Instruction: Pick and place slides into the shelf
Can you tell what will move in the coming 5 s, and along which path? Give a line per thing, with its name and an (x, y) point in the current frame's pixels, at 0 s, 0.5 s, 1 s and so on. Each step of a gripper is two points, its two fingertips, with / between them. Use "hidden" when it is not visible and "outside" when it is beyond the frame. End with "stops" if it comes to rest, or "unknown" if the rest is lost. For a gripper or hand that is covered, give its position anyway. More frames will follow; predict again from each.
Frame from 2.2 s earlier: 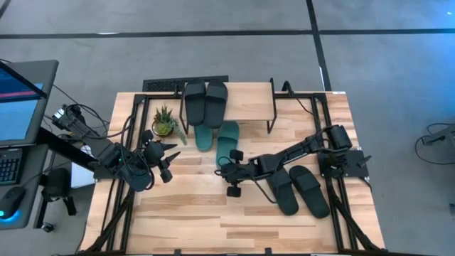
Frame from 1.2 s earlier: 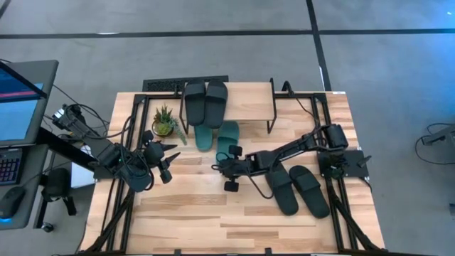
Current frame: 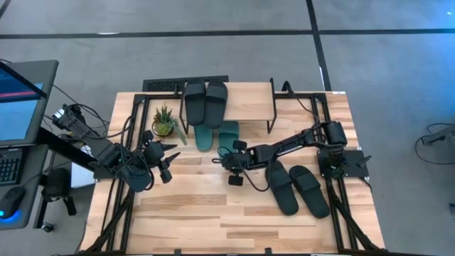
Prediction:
teal slide: (228, 139) (229, 136) (230, 134) (230, 133) (231, 135) (231, 137) (231, 140) (233, 145) stops
robot's right gripper: (228, 163)/(228, 161) (233, 162)/(234, 160) (232, 159)/(233, 157) (233, 154)/(233, 152) (228, 158)/(228, 156) (231, 162)/(231, 158) (232, 165)/(232, 165) (240, 169)/(240, 169) (242, 165)/(242, 165) (241, 169)/(241, 167) (237, 170)/(236, 166)

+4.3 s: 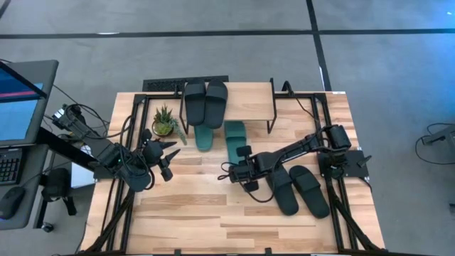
teal slide: (236, 144) (236, 143) (237, 142) (237, 141) (237, 140) (237, 140) (236, 141) (234, 144) (233, 143) (233, 139) (231, 136)
robot's right gripper: (241, 167)/(241, 167) (240, 169)/(239, 165) (235, 168)/(235, 164) (235, 168)/(235, 164) (235, 168)/(235, 164) (235, 167)/(235, 164) (236, 166)/(236, 166) (237, 171)/(236, 171) (239, 167)/(239, 167) (236, 160)/(236, 160) (233, 154)/(233, 154)

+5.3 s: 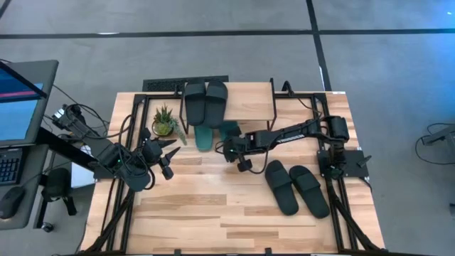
teal slide: (230, 133) (227, 131) (225, 130) (223, 130) stops
robot's right gripper: (231, 150)/(231, 150) (224, 148)/(224, 148) (219, 154)/(219, 154) (221, 149)/(221, 149) (219, 145)/(219, 145) stops

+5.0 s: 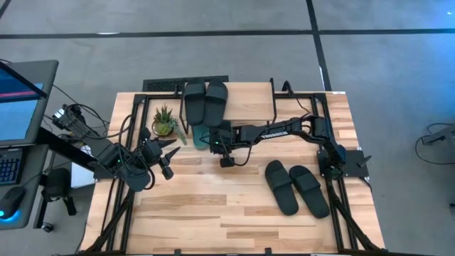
robot's left gripper: (177, 140)/(181, 146) (177, 140)/(181, 146) (177, 140)/(181, 146) (177, 140)/(181, 146) (177, 140)/(181, 146) (177, 140)/(181, 146) (177, 140)/(181, 146) (177, 140)/(181, 146) (178, 138)/(182, 144) (180, 133)/(184, 138) (194, 140)/(198, 146)
robot's right gripper: (217, 148)/(217, 147) (217, 148)/(217, 146) (217, 149)/(217, 146) (218, 151)/(218, 148) (221, 157)/(220, 154) (222, 153)/(221, 150) (229, 151)/(229, 148) (246, 150)/(246, 146) (272, 160)/(272, 156) (286, 174)/(286, 171) (291, 184)/(291, 181)

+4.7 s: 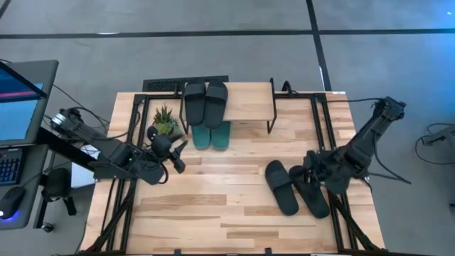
black slide: (282, 188) (282, 188) (282, 188) (282, 188) (282, 188) (282, 188) (282, 188) (278, 185) (265, 171) (255, 138) (247, 115)
robot's left gripper: (184, 134)/(188, 139) (202, 145)/(206, 150) (223, 158)/(225, 164) (235, 158)/(237, 165) (211, 152)/(214, 159) (194, 151)/(198, 156) (191, 152)/(195, 158) (190, 152)/(194, 157) (183, 153)/(187, 159) (177, 155)/(181, 161) (177, 154)/(181, 159)
robot's right gripper: (289, 179)/(289, 176) (293, 185)/(293, 182) (297, 185)/(297, 182) (299, 185)/(299, 182) (286, 187)/(285, 183) (281, 189)/(281, 180) (279, 184)/(279, 177) (276, 176)/(276, 176) (265, 161)/(265, 161) (255, 128)/(255, 128) (247, 100)/(247, 100)

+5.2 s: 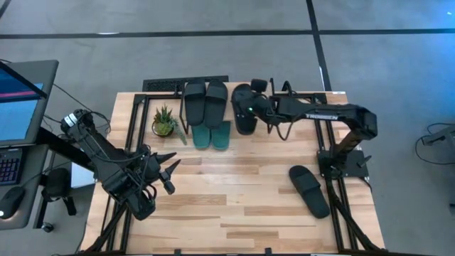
black slide: (244, 109) (240, 103) (237, 102) stops
robot's right gripper: (244, 98)/(244, 98) (239, 92)/(239, 92) (234, 92)/(234, 92) (232, 92)/(233, 90) (231, 94)/(232, 91) (230, 96)/(231, 92) (229, 99)/(229, 95) (229, 102)/(230, 93) (230, 102)/(231, 92) (232, 103)/(233, 93) (244, 109)/(244, 99)

